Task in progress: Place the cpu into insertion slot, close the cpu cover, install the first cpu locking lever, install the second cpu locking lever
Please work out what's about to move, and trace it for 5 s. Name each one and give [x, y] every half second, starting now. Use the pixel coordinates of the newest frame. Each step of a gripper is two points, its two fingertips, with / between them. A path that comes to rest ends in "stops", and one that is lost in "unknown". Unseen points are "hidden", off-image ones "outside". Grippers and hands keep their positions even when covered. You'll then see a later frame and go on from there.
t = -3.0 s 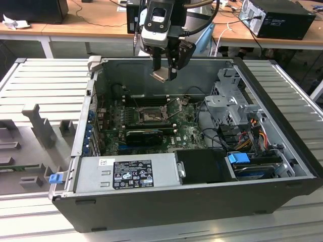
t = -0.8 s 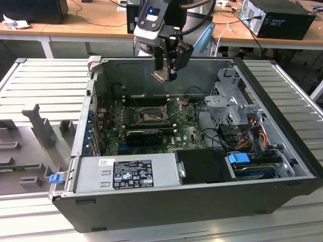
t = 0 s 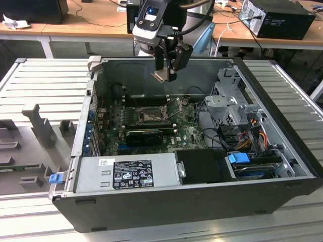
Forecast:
gripper: [170, 86]/[159, 76] [170, 86]/[160, 76] [170, 86]/[160, 76] [170, 86]/[160, 76] [169, 87]/[161, 76] [169, 87]/[161, 76] [169, 87]/[162, 77] [169, 88]/[163, 77] [168, 88]/[163, 77] [168, 90]/[164, 79] [166, 94]/[164, 83]

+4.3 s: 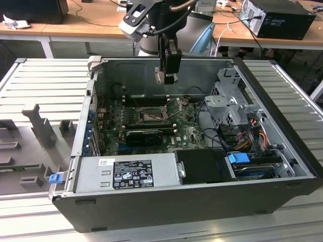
silver CPU chip: [166, 76] [165, 79] [164, 83] [163, 86] [160, 88] [159, 90] [158, 91] [157, 93] [157, 96] [157, 98] [157, 102]
gripper: [168, 89]/[164, 78] [167, 93]/[164, 82] [165, 96]/[163, 85] [163, 98]/[162, 86] [160, 100]/[159, 89] [159, 101]/[158, 90] [158, 102]/[157, 91] [158, 106]/[157, 95] [158, 108]/[156, 97] [159, 110]/[156, 99] [159, 114]/[156, 103]

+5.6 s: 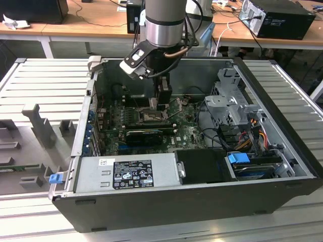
silver CPU chip: [158, 104] [158, 106] [157, 108] [156, 111] [155, 112] [153, 113] stops
gripper: [160, 115]/[158, 104] [159, 117]/[157, 106] [158, 119]/[156, 108] [157, 122]/[155, 111] [155, 123]/[154, 112] [153, 124]/[151, 113] stops

